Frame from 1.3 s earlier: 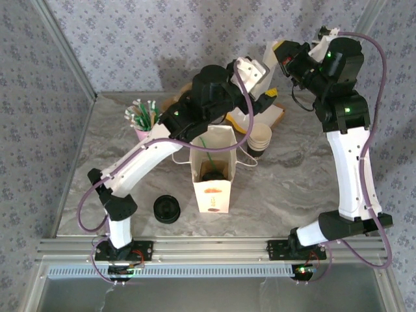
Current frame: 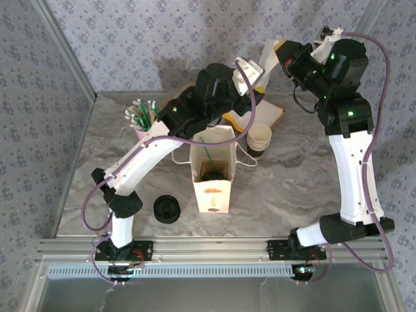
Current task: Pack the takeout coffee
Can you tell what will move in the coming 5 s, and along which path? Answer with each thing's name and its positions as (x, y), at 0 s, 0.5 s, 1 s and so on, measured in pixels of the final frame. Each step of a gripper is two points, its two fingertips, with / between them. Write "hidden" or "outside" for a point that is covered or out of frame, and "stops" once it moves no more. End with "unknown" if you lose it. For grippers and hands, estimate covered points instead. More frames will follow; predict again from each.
white paper napkin: (266, 68) (264, 68) (263, 68) (264, 71) (266, 90) (246, 115) (230, 102) (220, 95) (223, 96) (222, 104) (216, 104)
robot's left gripper: (245, 77)/(259, 89) (239, 84)/(253, 94) (247, 90)/(254, 95) (250, 92)/(250, 92) (245, 97)/(245, 98) (226, 92)/(226, 92) (205, 79)/(205, 79) (204, 75)/(204, 75) (211, 79)/(211, 79) (204, 77)/(204, 77) (196, 78)/(196, 78)
robot's right gripper: (278, 46)/(278, 47) (277, 47)/(277, 47) (275, 47)/(275, 47) (273, 49)/(273, 50) (288, 46)/(291, 53) (300, 53)/(308, 60) (286, 67)/(294, 75) (268, 60)/(277, 67) (234, 86)/(243, 85) (246, 110)/(260, 100) (230, 137)/(247, 100)

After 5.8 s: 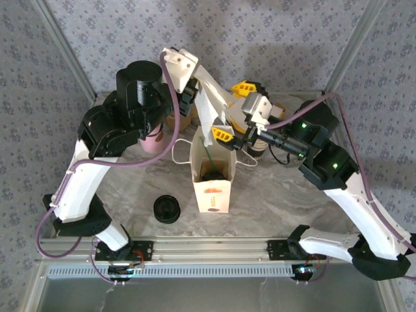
white paper napkin: (211, 103) (212, 102) (212, 101) (216, 94) (216, 91) (223, 96) (238, 91) (246, 86) (242, 93) (240, 98) (242, 93)
robot's left gripper: (190, 74)/(190, 74) (194, 74)/(194, 74) (194, 74)/(194, 74) (192, 72)/(192, 72) (186, 81)/(192, 85) (165, 81)/(192, 100) (162, 107)/(188, 129) (179, 90)/(201, 110) (198, 89)/(210, 122) (209, 97)/(214, 131) (217, 107)/(227, 139)
robot's right gripper: (213, 126)/(232, 91) (203, 123)/(224, 93) (206, 105)/(222, 91) (223, 99)/(223, 98) (234, 89)/(235, 88) (245, 86)/(245, 86) (268, 68)/(268, 68) (272, 73)/(273, 73) (262, 79)/(263, 79) (260, 82)/(260, 82) (263, 77)/(263, 77)

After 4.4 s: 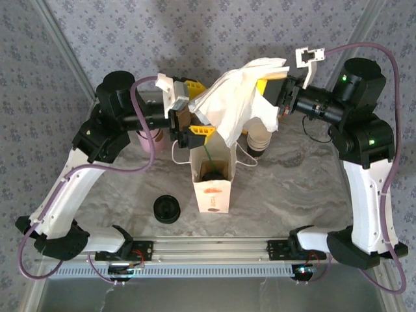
white paper napkin: (239, 99) (242, 94) (245, 90) (247, 89) (248, 92) (248, 95) (247, 98) (245, 101) (237, 103) (230, 111) (222, 125)
robot's left gripper: (207, 94)/(215, 128) (214, 107)/(222, 139) (223, 99)/(238, 129) (220, 94)/(231, 105) (223, 95)/(226, 97) (220, 85)/(221, 85) (215, 91)/(216, 92) (217, 93)/(218, 94) (206, 79)/(207, 80) (207, 84)/(208, 84) (213, 99)/(213, 100)
robot's right gripper: (259, 82)/(260, 82) (263, 78)/(263, 78) (263, 75)/(264, 75) (263, 75)/(264, 75) (264, 76)/(264, 76) (254, 91)/(254, 91) (261, 96)/(262, 95) (260, 98)/(264, 96) (262, 99)/(271, 93) (282, 90)/(296, 81) (237, 119)/(251, 85)

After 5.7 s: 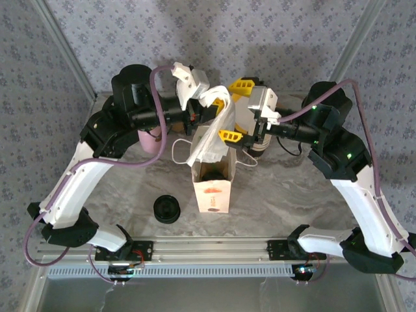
white paper napkin: (214, 127) (212, 125) (220, 130) (218, 131) (221, 130) (223, 120) (212, 100) (208, 93) (208, 90) (208, 88) (208, 86)
robot's left gripper: (223, 101)/(223, 102) (222, 101)/(222, 101) (226, 108)/(226, 109) (227, 109)/(227, 110) (232, 109)/(232, 110) (221, 95)/(221, 95) (202, 74)/(202, 74) (196, 69)/(197, 69) (195, 65)/(196, 65) stops
robot's right gripper: (218, 128)/(228, 90) (218, 123)/(227, 91) (218, 125)/(226, 91) (222, 116)/(228, 93) (223, 109)/(226, 97) (236, 126)/(251, 92) (238, 140)/(258, 107) (217, 128)/(237, 98) (199, 132)/(218, 101) (196, 118)/(220, 92) (203, 110)/(219, 94)

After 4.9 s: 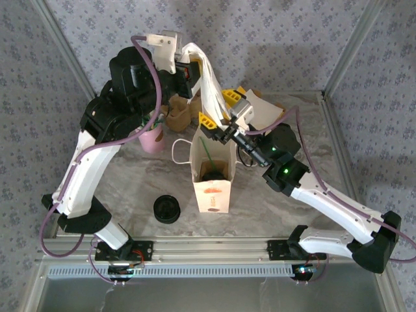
white paper napkin: (207, 86) (210, 86) (216, 87) (218, 86) (221, 85) (218, 86) (228, 94) (237, 92) (245, 90) (248, 81) (249, 74)
robot's left gripper: (196, 63)/(196, 63) (195, 67)/(195, 67) (193, 84)/(194, 84) (197, 87)/(197, 87) (208, 90)/(209, 90) (213, 92)/(214, 92) (225, 96)/(226, 96) (238, 94)/(238, 94) (246, 88)/(246, 88) (247, 77)/(247, 76) (248, 70)/(248, 69)
robot's right gripper: (201, 112)/(220, 93) (215, 104)/(215, 103) (239, 89)/(240, 88) (238, 89)/(238, 89) (227, 93)/(229, 92) (214, 102)/(224, 93) (220, 99)/(232, 89) (230, 88)/(243, 79) (234, 77)/(249, 71) (239, 62)/(254, 57) (240, 59)/(255, 56)

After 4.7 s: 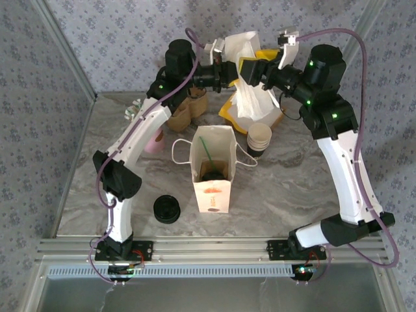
white paper napkin: (249, 77) (248, 73) (250, 62) (249, 59) (247, 59) (245, 60) (244, 62) (243, 62) (243, 62) (243, 64) (241, 72)
robot's left gripper: (247, 74)/(247, 73) (248, 71)/(248, 70) (248, 58)/(248, 58) (246, 55)/(246, 55) (243, 55)/(243, 54) (240, 56)/(240, 56) (240, 56)/(240, 56) (239, 56)/(239, 56) (239, 57)/(239, 57) (239, 58)/(239, 57) (212, 60)/(210, 49)
robot's right gripper: (242, 59)/(257, 54) (238, 59)/(252, 55) (236, 58)/(251, 55) (245, 47)/(261, 42) (305, 28)/(313, 39) (268, 37)/(271, 45) (240, 51)/(240, 55) (241, 55)/(241, 57) (244, 56)/(245, 57) (244, 59)/(244, 59) (248, 62)/(248, 62)

